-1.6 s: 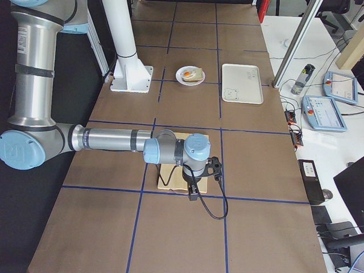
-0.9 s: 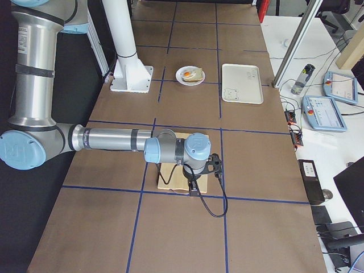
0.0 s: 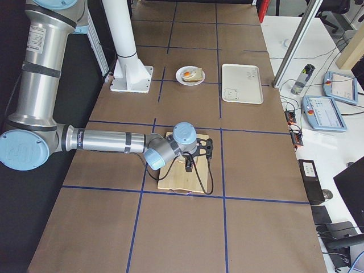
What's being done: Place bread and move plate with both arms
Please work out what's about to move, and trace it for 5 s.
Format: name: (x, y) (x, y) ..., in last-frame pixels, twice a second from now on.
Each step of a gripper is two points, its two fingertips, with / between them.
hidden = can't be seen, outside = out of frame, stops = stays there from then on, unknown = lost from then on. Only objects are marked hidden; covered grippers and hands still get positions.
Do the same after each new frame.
plain bread slice: (186, 158) (186, 158) (186, 158) (186, 158) (186, 157) (186, 156) (185, 154) (192, 137) (198, 119) (201, 101) (197, 84)
robot's right gripper: (192, 150)/(191, 168) (189, 147)/(187, 163) (185, 150)/(183, 163) (183, 154)/(181, 165) (182, 155)/(181, 165) (182, 159)/(182, 161) (181, 156)/(181, 157) (181, 147)/(181, 148) (188, 128)/(188, 128) (198, 96)/(198, 97) (194, 73)/(194, 74)

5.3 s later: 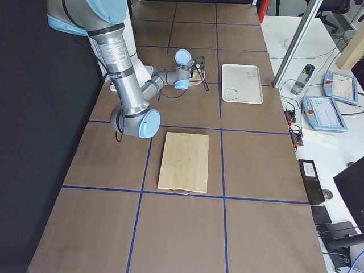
robot's left gripper: outside outside outside outside outside outside outside outside outside/(203, 1) (205, 13)/(201, 15) (200, 30)/(198, 31)
robot's right gripper: (193, 71)/(193, 72) (192, 74)/(192, 75) (191, 75)/(191, 77) (196, 74)/(196, 84) (214, 88)/(214, 100) (222, 114)/(229, 126) (213, 147)/(222, 162) (185, 176)/(190, 196) (181, 179)/(185, 199) stops

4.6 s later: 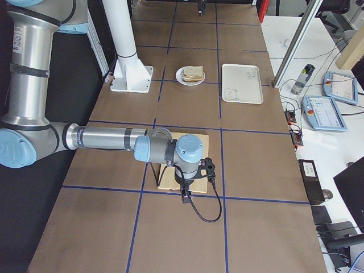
plain bread slice: (193, 72) (193, 72) (193, 72) (193, 72) (193, 72) (194, 72) (194, 72) (194, 72) (194, 72) (204, 71) (220, 70)
white plate with egg toast: (190, 76) (190, 76) (190, 76) (190, 76) (190, 76) (190, 76) (190, 76) (191, 76) (191, 76) (201, 75) (216, 74)
robot's left gripper: (204, 17)/(201, 18) (199, 33)/(197, 33) (195, 46)/(195, 45) (190, 59)/(191, 57) (189, 66)/(190, 64) (189, 68)/(190, 67) (190, 71)/(191, 69) (190, 70)/(191, 70) (190, 69)/(190, 69) (193, 66)/(193, 65) (210, 62)/(210, 61)

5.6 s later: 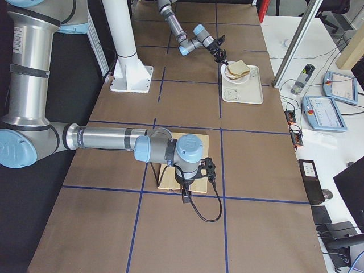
white plate with egg toast: (235, 73) (237, 76) (239, 79) stops
robot's left gripper: (228, 67)/(229, 67) (232, 73)/(232, 72) (229, 75)/(233, 72) (220, 70)/(225, 69) (214, 57)/(215, 60) (209, 33)/(207, 40) (207, 9)/(204, 15) outside/(201, 2) outside outside outside

